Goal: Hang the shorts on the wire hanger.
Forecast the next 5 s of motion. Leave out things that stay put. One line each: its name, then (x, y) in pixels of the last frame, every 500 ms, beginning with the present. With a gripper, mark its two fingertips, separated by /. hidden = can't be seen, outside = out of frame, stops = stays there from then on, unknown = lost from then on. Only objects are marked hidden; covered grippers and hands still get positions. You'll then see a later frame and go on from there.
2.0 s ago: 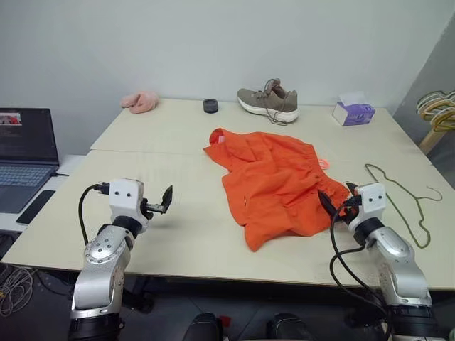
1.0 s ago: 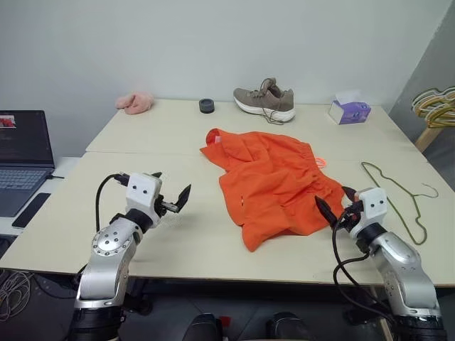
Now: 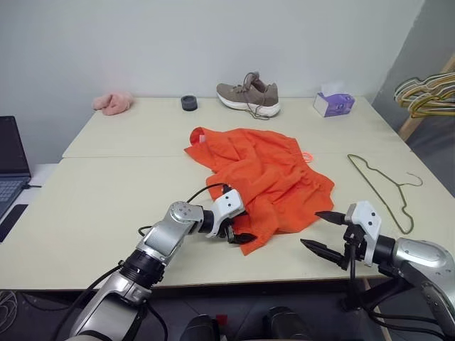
orange shorts: (262, 182) (254, 177) (247, 173) (239, 174) (233, 184) (239, 193) (237, 131) (210, 32) (225, 164) (235, 209) (238, 217)
green wire hanger: (387, 190) (383, 187) (379, 185) (377, 184) (378, 185) (377, 184) (375, 182) (366, 177) (361, 175) (381, 188) (380, 188)
left gripper: (257, 237)/(246, 212) (231, 213)/(223, 198) (204, 189)/(201, 184) (194, 190)/(192, 186) (179, 209)/(176, 206) (184, 199)/(182, 196) (197, 149)/(195, 146) outside (164, 198)/(162, 195) (174, 263)/(171, 257) (177, 280)/(180, 260)
right gripper: (300, 239)/(314, 213) (298, 226)/(306, 198) (295, 212)/(298, 182) (285, 203)/(284, 184) (287, 207)/(287, 199) (294, 195)/(293, 189) (288, 107)/(288, 101) (276, 14)/(277, 9) (268, 194)/(268, 189) (291, 228)/(291, 224) (306, 255)/(298, 234)

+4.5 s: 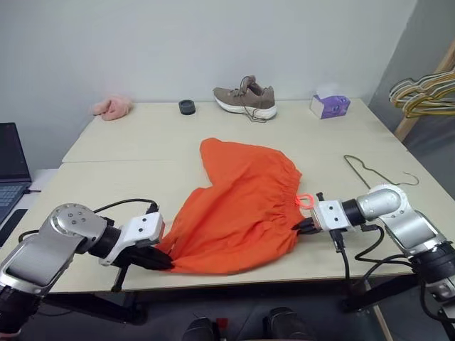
orange shorts: (235, 212) (238, 217) (241, 222) (236, 224) (230, 227) (223, 229) (226, 229) (226, 229) (224, 227) stops
green wire hanger: (382, 189) (380, 188) (379, 187) (370, 183) (360, 178) (351, 174) (353, 178) (341, 166) (273, 157) (255, 163) (254, 163)
left gripper: (174, 267)/(172, 261) (177, 281)/(181, 260) (181, 294)/(190, 258) (210, 261)/(214, 223) (241, 220)/(240, 186) (252, 207)/(250, 173) (250, 206)/(248, 172) (229, 183)/(221, 156) (217, 164)/(206, 147) (213, 209)/(211, 184) (213, 209)/(213, 197)
right gripper: (292, 230)/(292, 227) (307, 257)/(299, 235) (319, 280)/(304, 240) (338, 250)/(336, 218) (364, 220)/(376, 198) (362, 192)/(382, 187) (364, 198)/(368, 194) (359, 184)/(363, 180) (311, 158)/(312, 153) (291, 155)/(291, 151) (289, 154)/(289, 150)

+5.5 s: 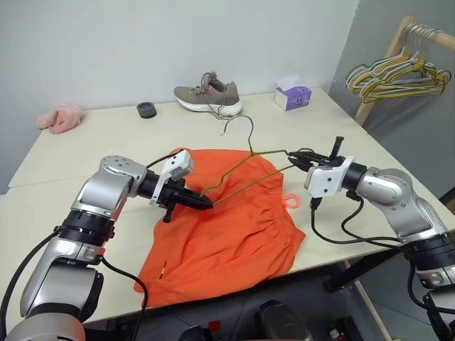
green wire hanger: (256, 166) (258, 182) (261, 191) (262, 200) (273, 195) (313, 202) (338, 209) (334, 212) (341, 210) (325, 214) (312, 215)
left gripper: (214, 206)/(212, 202) (209, 207)/(207, 202) (210, 209)/(207, 204) (213, 211)/(211, 205) (217, 207)/(215, 193) (211, 211)/(206, 192) (210, 217)/(203, 195) (208, 222)/(201, 199) (212, 217)/(205, 192) (214, 197)/(203, 174) (212, 183)/(199, 161)
right gripper: (287, 158)/(289, 153) (298, 195)/(306, 165) (290, 217)/(295, 188) (288, 218)/(290, 212) (297, 221)/(298, 217) (328, 234)/(329, 231) (344, 247)/(346, 244) (340, 249)/(342, 247) (341, 249)/(343, 247) (330, 255)/(332, 252) (318, 256)/(320, 252)

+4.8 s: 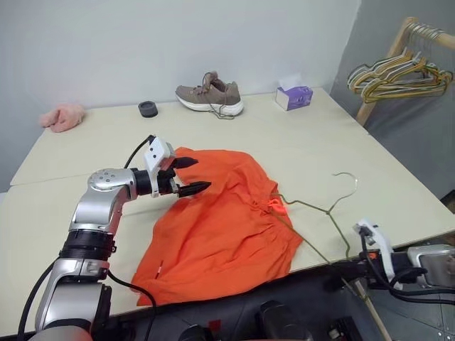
orange shorts: (220, 227) (217, 224) (212, 221) (205, 221) (200, 226) (197, 227) (196, 229) (195, 232) (196, 227) (199, 222) (219, 226)
green wire hanger: (317, 224) (304, 203) (287, 188) (268, 187) (255, 193) (248, 193) (250, 190) (247, 188) (248, 155) (248, 136) (237, 148)
left gripper: (212, 183)/(198, 161) (212, 183)/(199, 161) (212, 177)/(197, 156) (206, 171)/(195, 147) (201, 182)/(200, 152) (202, 195)/(205, 174) (206, 195)/(204, 190) (201, 200)/(200, 195) (207, 182)/(205, 177) (209, 173)/(207, 169) (197, 187)/(194, 183)
right gripper: (328, 267)/(330, 264) (304, 239)/(306, 236) (285, 221)/(287, 218) (278, 219)/(280, 215) (275, 219)/(276, 215) (271, 217)/(272, 213) (272, 212)/(274, 207) (320, 217)/(323, 188) (270, 221)/(284, 202) (256, 218)/(263, 212) (276, 201)/(279, 198)

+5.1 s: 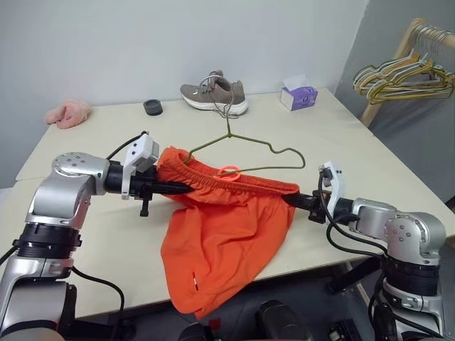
orange shorts: (224, 227) (226, 231) (231, 231) (235, 230) (239, 233) (240, 234) (244, 235) (257, 233) (291, 212) (392, 194) (416, 184)
green wire hanger: (234, 151) (232, 166) (229, 184) (236, 192) (243, 195) (247, 196) (250, 196) (276, 188) (338, 173) (451, 156) hidden
left gripper: (194, 190)/(191, 186) (186, 195)/(184, 190) (178, 201)/(177, 197) (188, 207)/(186, 203) (197, 211)/(195, 207) (201, 211)/(199, 207) (203, 207)/(200, 203) (196, 175)/(188, 158) (223, 166)/(215, 150) (286, 169)/(279, 149) (310, 163)/(297, 134)
right gripper: (281, 198)/(283, 195) (284, 199)/(286, 196) (291, 202)/(293, 199) (274, 201)/(282, 189) (281, 215)/(292, 191) (273, 220)/(285, 192) (273, 214)/(278, 205) (296, 214)/(301, 207) (341, 211)/(345, 206) (431, 209)/(434, 204) outside

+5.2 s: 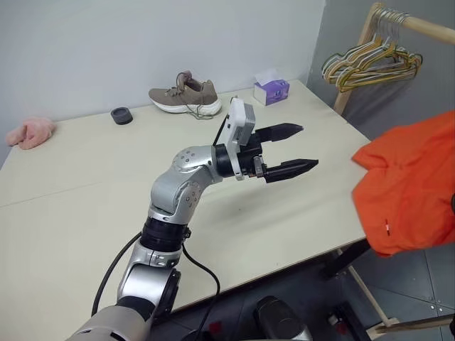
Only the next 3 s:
orange shorts: (425, 180) (438, 186) (439, 195) (440, 199) (440, 200) (440, 214) (451, 259)
left gripper: (319, 161)/(304, 128) (331, 164)/(314, 129) (334, 167)/(318, 130) (334, 168)/(318, 131) (316, 163)/(298, 131) (226, 150)/(199, 136) (173, 174)/(139, 170)
right gripper: outside outside outside outside outside (335, 136)/(370, 123) (273, 170)/(295, 159)

